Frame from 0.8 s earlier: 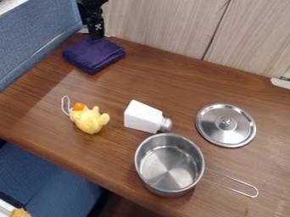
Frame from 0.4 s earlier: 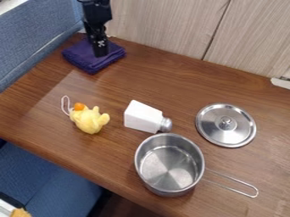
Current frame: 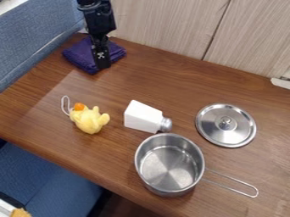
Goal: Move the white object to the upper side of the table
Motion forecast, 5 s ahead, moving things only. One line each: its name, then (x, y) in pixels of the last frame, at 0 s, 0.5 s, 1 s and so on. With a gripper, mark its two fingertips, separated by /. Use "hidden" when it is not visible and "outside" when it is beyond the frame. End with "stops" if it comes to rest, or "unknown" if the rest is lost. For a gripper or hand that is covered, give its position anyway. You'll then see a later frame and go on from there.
white salt shaker: (146, 118) (146, 118) (146, 118) (148, 116) (148, 117) (142, 92) (159, 59) (172, 62) (175, 67) stops
black robot gripper: (104, 68)/(102, 50) (112, 93)/(116, 74) (120, 119)/(129, 98) (126, 126)/(136, 110) (125, 125)/(134, 111) (120, 102)/(129, 89) (139, 71)/(145, 58) (153, 72)/(159, 60) (157, 77)/(163, 65) (157, 75)/(163, 59) (157, 75)/(163, 55)

